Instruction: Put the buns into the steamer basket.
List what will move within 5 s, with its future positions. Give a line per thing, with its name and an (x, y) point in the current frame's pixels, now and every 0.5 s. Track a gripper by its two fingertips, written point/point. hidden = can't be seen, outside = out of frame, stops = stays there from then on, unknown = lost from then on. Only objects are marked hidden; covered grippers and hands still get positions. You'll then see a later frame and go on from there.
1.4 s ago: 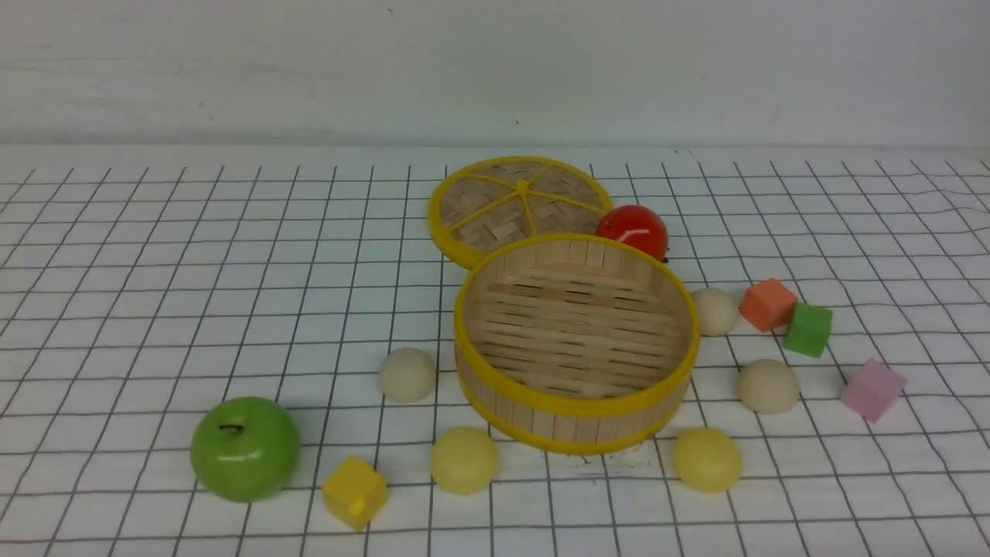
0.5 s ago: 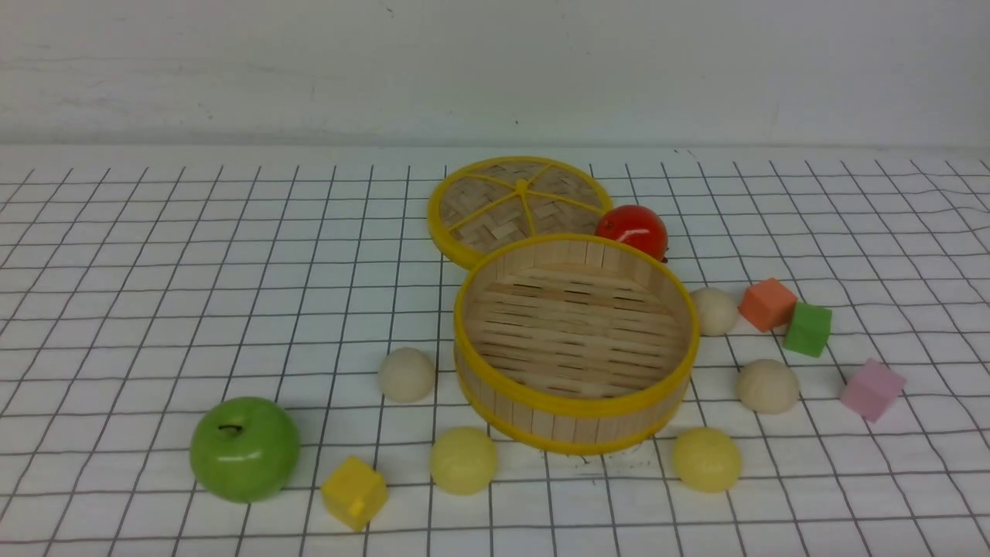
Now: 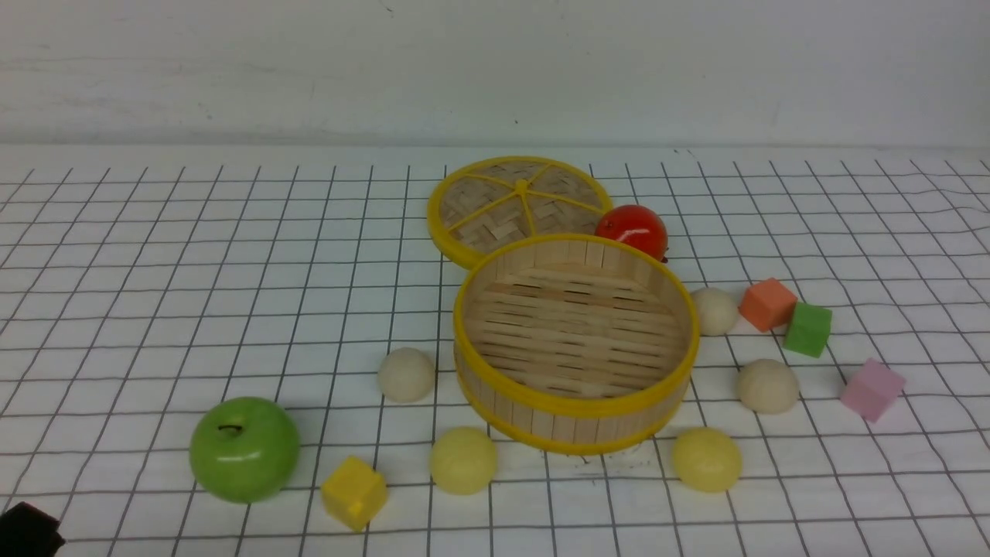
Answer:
yellow bun: (464, 461) (464, 461) (464, 461) (464, 461) (464, 461) (465, 463) (464, 466) (531, 354) stops
robot's left gripper: (24, 536)/(31, 521) (88, 541)/(88, 541) (419, 467)/(419, 467) (458, 442)/(482, 453) (451, 433)/(485, 452) (461, 435)/(487, 449) (471, 448)/(472, 449) (535, 329)/(535, 329) (525, 341)/(547, 350) (385, 336)/(420, 346) (395, 331)/(420, 337)

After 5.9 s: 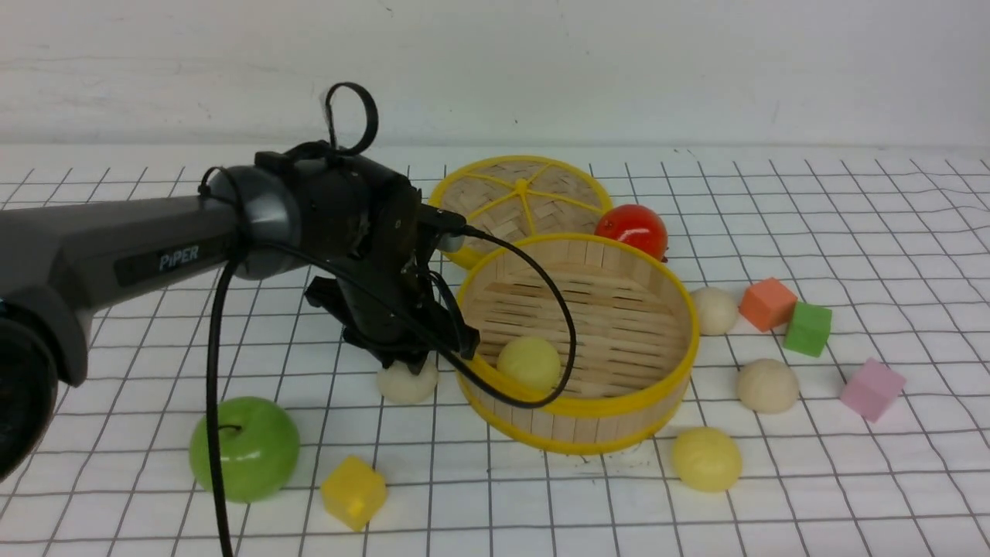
white bun: (407, 376) (408, 336) (506, 320) stops
robot's left gripper: (398, 354)/(422, 363) (412, 317)/(412, 317) (507, 302)/(513, 304) (485, 270)/(528, 279) (336, 269)/(336, 269) (149, 517)/(149, 517) outside outside stops
robot's right gripper: outside outside outside outside outside outside (942, 555)/outside (756, 474)/(761, 473) (698, 438)/(732, 428) (683, 441)/(710, 433) (708, 435)/(710, 434)

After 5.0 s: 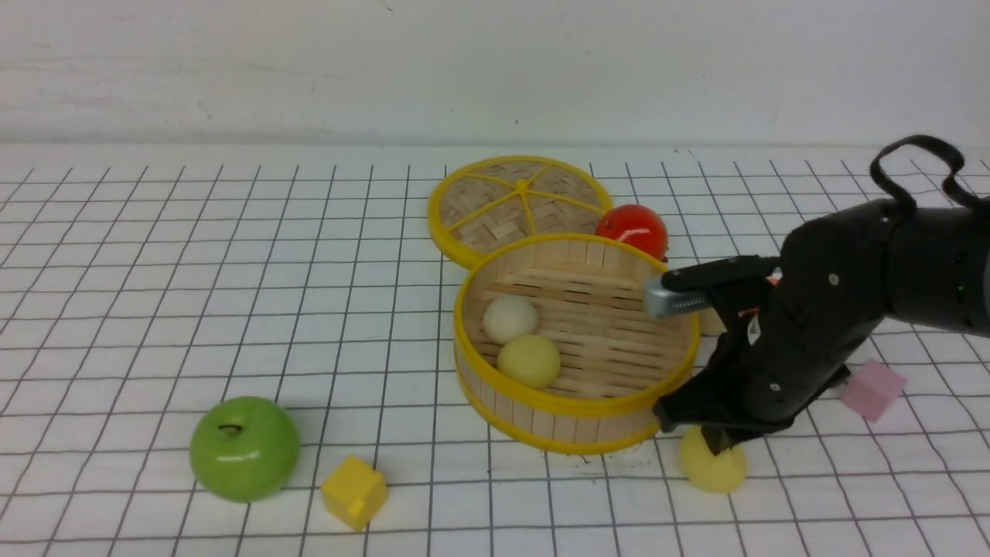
yellow bun: (713, 460) (659, 376) (627, 368) (606, 362) stops
white bun: hidden (767, 387) (767, 387) (768, 384) (771, 374) (774, 365) (739, 346) (672, 320) (639, 310) stops
robot's right gripper: (708, 438)/(710, 438) (617, 310)/(621, 309) (584, 337)/(622, 325) (773, 335)/(821, 329) (754, 358)/(790, 358) (756, 372)/(777, 371) (702, 278)/(706, 277) (638, 281)/(645, 279) (624, 298)/(666, 287) (733, 285)/(773, 283) (703, 274)/(737, 274)

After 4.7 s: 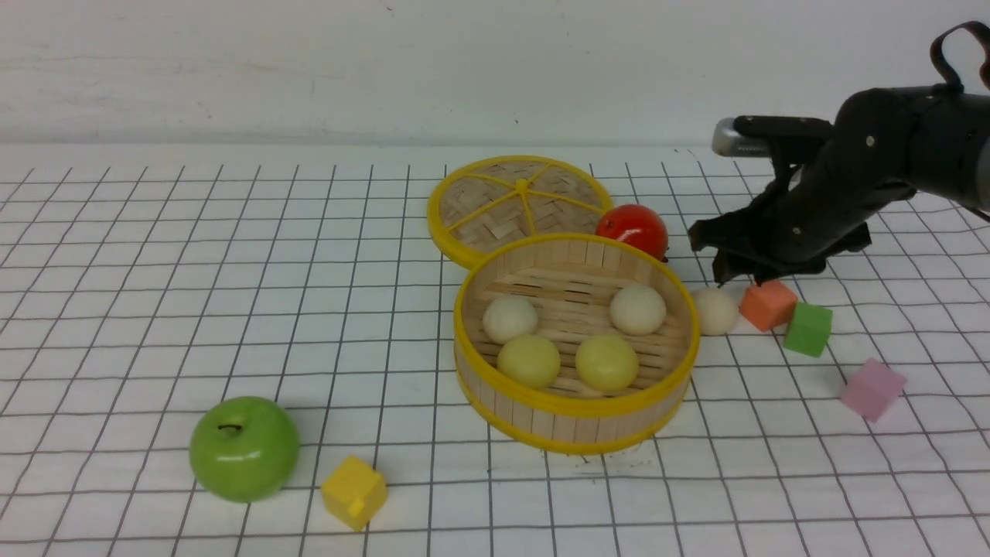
white bun: (712, 311) (712, 311) (712, 311) (709, 278) (686, 239) (639, 267) (591, 295) (572, 306) stops
robot's right gripper: (718, 277)/(755, 277) (701, 290)/(734, 290) (699, 303)/(724, 302) (723, 289)/(726, 288) (615, 234)/(618, 233) (563, 300)/(585, 295) (654, 251)/(683, 246) (872, 441)/(873, 440) outside outside outside

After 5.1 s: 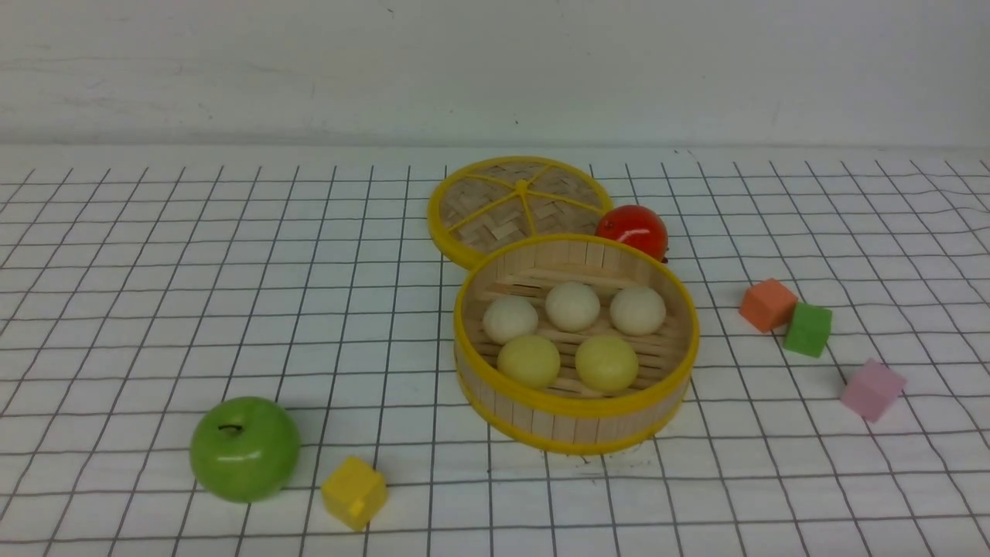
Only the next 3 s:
robot's left gripper: outside (82, 518)/(116, 528) outside stops

